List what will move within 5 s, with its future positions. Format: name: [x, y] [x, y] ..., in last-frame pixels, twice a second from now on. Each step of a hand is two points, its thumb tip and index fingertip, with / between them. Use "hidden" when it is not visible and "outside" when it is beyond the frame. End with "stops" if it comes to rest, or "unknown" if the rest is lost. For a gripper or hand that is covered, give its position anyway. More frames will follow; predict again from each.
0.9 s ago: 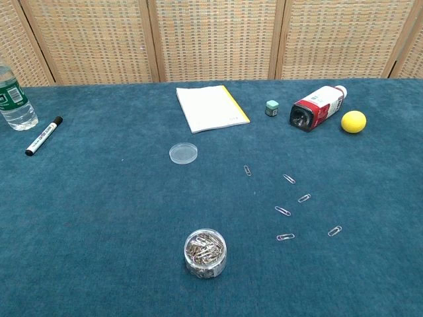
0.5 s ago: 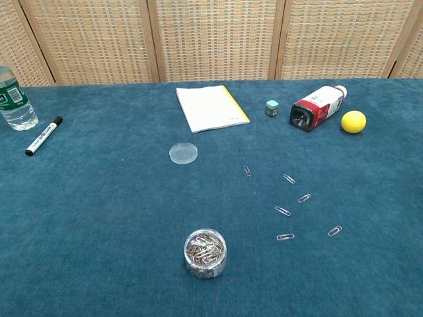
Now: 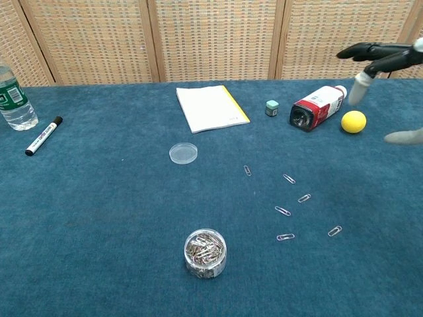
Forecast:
silver paper clip: [304, 198] [304, 198] [304, 198] [304, 198] [304, 198] [304, 199] [305, 198] [300, 183] [272, 181] [231, 219] [213, 233]
five-fingered robot hand: [386, 138]/[352, 103] [312, 170]/[289, 153] [313, 195]/[294, 182] [309, 197]/[294, 186] [305, 202]/[294, 192] [304, 204]/[294, 194] [303, 203]/[300, 196] [297, 187]/[299, 182] [269, 185]/[272, 180] [229, 224]/[231, 219] [211, 238]/[212, 233]

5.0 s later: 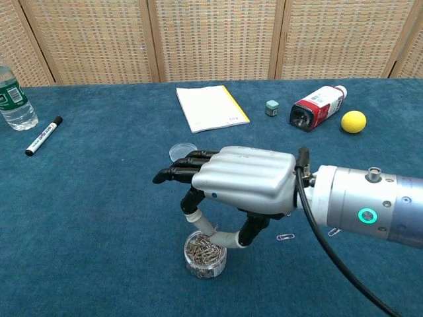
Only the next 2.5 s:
silver paper clip: [213, 233] [201, 243] [206, 250] stops
five-fingered robot hand: [211, 238]/[212, 233] [200, 248]/[200, 242] [211, 252]/[190, 235] outside outside outside

